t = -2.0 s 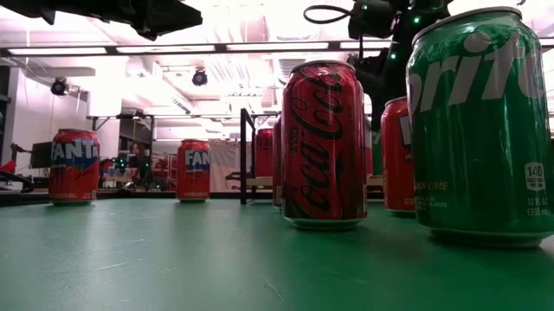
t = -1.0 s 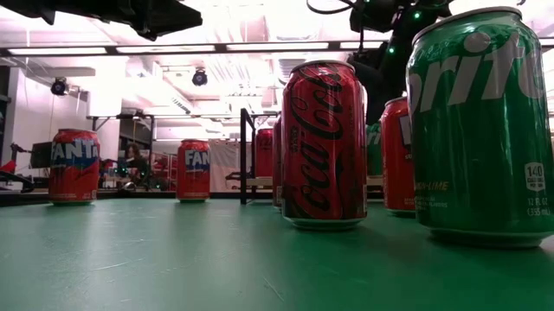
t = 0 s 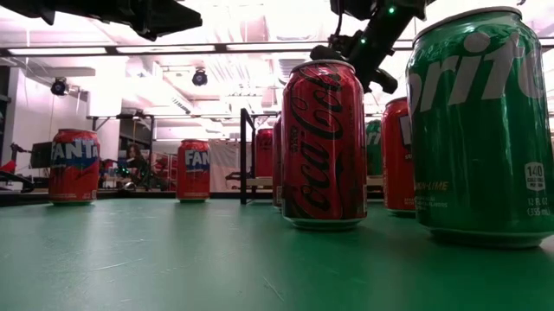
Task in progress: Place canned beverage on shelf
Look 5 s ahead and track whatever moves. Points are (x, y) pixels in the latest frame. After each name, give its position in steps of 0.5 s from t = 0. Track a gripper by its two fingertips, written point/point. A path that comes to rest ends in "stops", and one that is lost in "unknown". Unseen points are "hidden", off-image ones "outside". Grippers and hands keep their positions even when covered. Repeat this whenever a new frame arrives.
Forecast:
robot's left gripper: (200, 22)/(199, 18) (200, 22)/(199, 18) (200, 22)/(199, 18) (200, 22)/(199, 18) (200, 22)/(199, 18) (199, 26)/(198, 18) (212, 16)/(209, 3) outside outside (278, 10)/outside (245, 50)/(247, 41)
robot's right gripper: (332, 107)/(332, 107) (339, 112)/(339, 112) (343, 113)/(343, 113) (347, 99)/(347, 99) (338, 84)/(339, 84) (335, 52)/(335, 52) (347, 45)/(347, 45) (380, 80)/(380, 80) (376, 61)/(376, 61) outside outside

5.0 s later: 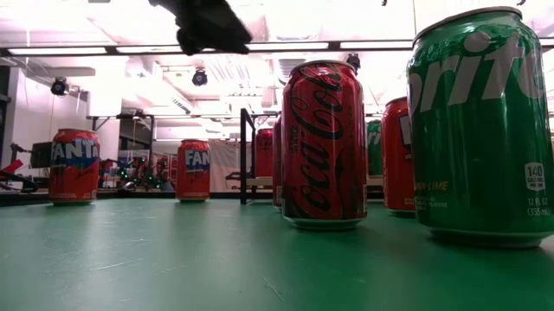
robot's left gripper: (245, 50)/(247, 41) (211, 25)/(210, 11) outside outside outside outside outside outside outside outside outside

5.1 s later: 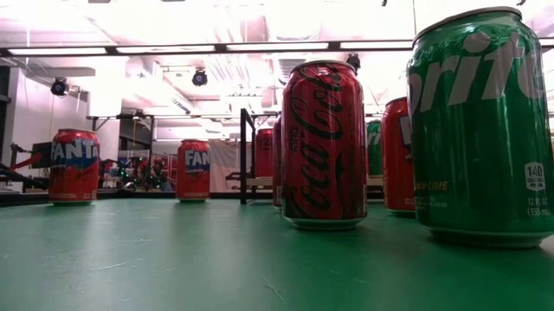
red soda can: hidden hidden hidden hidden hidden (74, 13) (130, 0) (145, 0) (151, 0) (182, 0) (188, 6)
robot's right gripper: outside outside outside outside outside outside outside outside outside outside/(196, 5) outside/(188, 7)

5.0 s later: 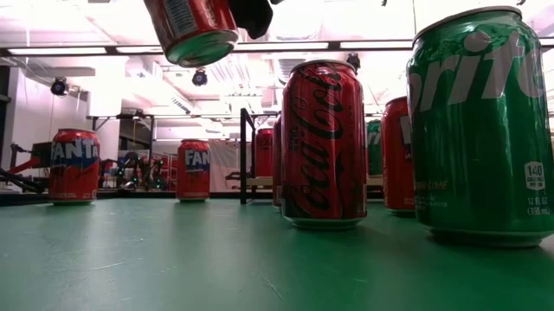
red soda can: (188, 6) (205, 3) (287, 17) (350, 50) (396, 91) (416, 112) (421, 116) hidden hidden hidden hidden
robot's right gripper: outside/(188, 7) outside (277, 6)/(295, 22) (351, 60)/(373, 71) (385, 92)/(409, 97) (403, 112)/(429, 119) (402, 104)/(427, 110) (402, 115)/(428, 121) (404, 123)/(431, 127) (403, 124)/(430, 129) (405, 126)/(432, 132)

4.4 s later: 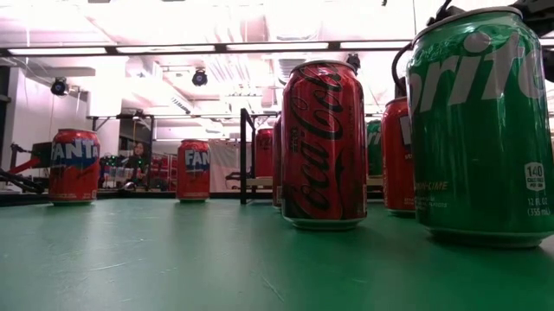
robot's right gripper: (403, 123)/(430, 129) (405, 126)/(432, 132) (402, 138)/(429, 141) (397, 147)/(425, 148) (398, 149)/(426, 150) (394, 150)/(427, 151) (390, 134)/(421, 134) (394, 109)/(425, 110) (381, 75)/(405, 84) (386, 53)/(407, 59) (405, 75)/(405, 75)

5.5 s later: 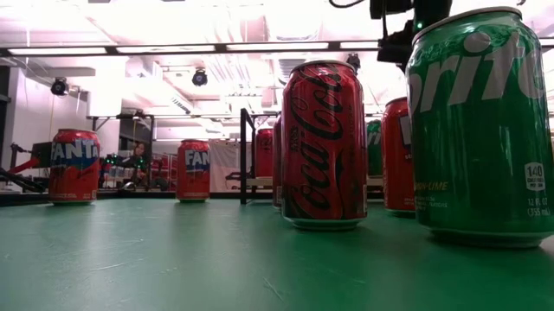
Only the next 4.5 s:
robot's right gripper: (411, 102)/(411, 102) (411, 115)/(411, 115) (415, 118)/(415, 118) (402, 100)/(402, 100) (404, 106)/(405, 106) (404, 118)/(404, 118) (399, 118)/(399, 118) (400, 116)/(400, 116) (392, 102)/(392, 102) (412, 120)/(412, 120)

